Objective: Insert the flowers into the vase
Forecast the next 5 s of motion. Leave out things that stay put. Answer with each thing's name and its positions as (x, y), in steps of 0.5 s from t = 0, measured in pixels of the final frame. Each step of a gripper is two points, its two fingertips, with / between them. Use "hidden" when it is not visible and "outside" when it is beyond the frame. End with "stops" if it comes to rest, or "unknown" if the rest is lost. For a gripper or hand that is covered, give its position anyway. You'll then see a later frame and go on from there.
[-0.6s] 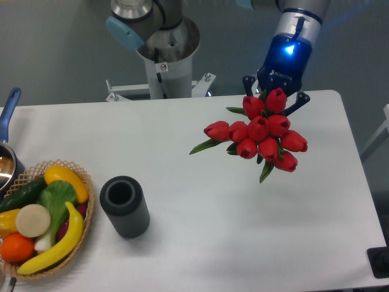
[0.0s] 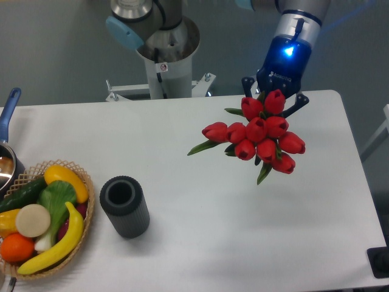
red tulip bouquet: (258, 136) (227, 134) (188, 127) (138, 122) (100, 129) (80, 150) (78, 165) (82, 180) (85, 187) (87, 192) (90, 197)
gripper: (264, 135)/(256, 132) (251, 140)/(243, 137) (204, 146)/(196, 141) (158, 141)/(151, 135) (116, 156)/(111, 148) (103, 174)/(98, 166) (101, 179)/(97, 171) (104, 187)/(100, 180) (107, 192)/(102, 184) (110, 195)/(106, 188) (114, 201)/(109, 192)

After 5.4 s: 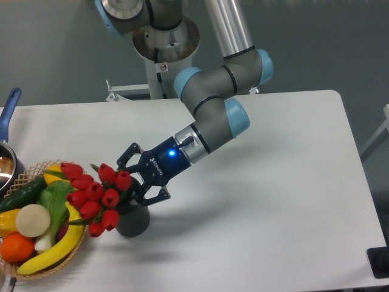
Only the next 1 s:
red tulip bouquet: (98, 197) (108, 194) (108, 194)
gripper: (124, 207)/(109, 183) (136, 204)/(114, 171) (166, 190)/(141, 163)

